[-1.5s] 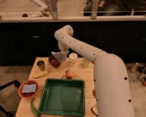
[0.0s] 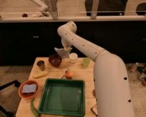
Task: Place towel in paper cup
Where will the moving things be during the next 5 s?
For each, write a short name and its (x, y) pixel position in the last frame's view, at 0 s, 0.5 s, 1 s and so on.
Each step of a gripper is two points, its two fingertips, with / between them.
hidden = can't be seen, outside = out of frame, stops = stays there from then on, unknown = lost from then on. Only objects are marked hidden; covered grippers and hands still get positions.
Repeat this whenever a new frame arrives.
light blue towel: (63, 52) (66, 51) (69, 51) (69, 53) (70, 54) (70, 54) (71, 55) (71, 55) (72, 55) (72, 55) (72, 54)
robot's right gripper: (66, 50)/(65, 50) (68, 49)/(68, 48) (72, 49)/(72, 48) (71, 51)/(71, 50) (71, 52)/(71, 51) (72, 53)/(72, 52) (73, 53)/(73, 53) (74, 54)/(73, 54) (74, 57)/(73, 52) (75, 59)/(72, 49) (75, 59)/(72, 49)

